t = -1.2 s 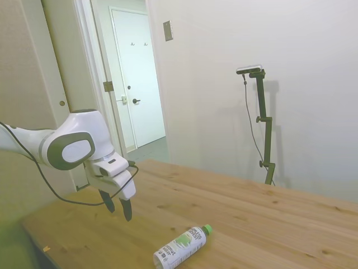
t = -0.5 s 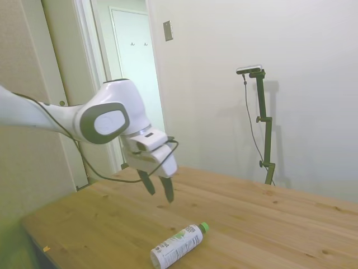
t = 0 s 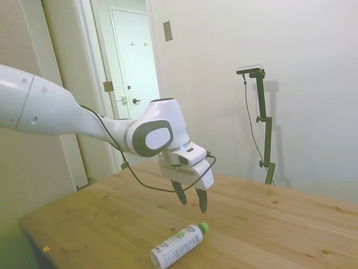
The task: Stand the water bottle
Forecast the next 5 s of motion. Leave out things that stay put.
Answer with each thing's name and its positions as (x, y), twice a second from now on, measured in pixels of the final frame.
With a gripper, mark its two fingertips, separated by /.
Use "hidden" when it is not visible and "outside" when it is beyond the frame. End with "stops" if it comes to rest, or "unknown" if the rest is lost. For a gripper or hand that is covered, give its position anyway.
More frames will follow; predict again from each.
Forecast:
white bottle with green cap: (178, 246) (178, 246) (178, 246) (178, 246) (177, 244) (174, 240) (178, 217) (183, 189) (205, 186) (223, 184) (222, 188)
robot gripper: (185, 205)/(204, 213) (192, 221)/(211, 231) (193, 226)/(211, 236) (195, 230)/(211, 242) (196, 230)/(206, 239) (196, 230)/(202, 235) (199, 202)/(203, 206) (202, 169)/(204, 171) (219, 164)/(222, 168) (233, 160)/(236, 165) (234, 162)/(237, 168)

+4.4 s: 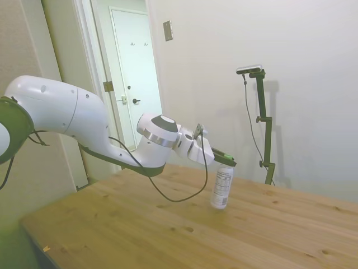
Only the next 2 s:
white bottle with green cap: (223, 184) (222, 187) (222, 190) (218, 191) (218, 191)
robot gripper: (233, 159)/(235, 165) (234, 162)/(236, 167) (234, 164)/(237, 170) (231, 164)/(235, 172) (217, 164)/(221, 170)

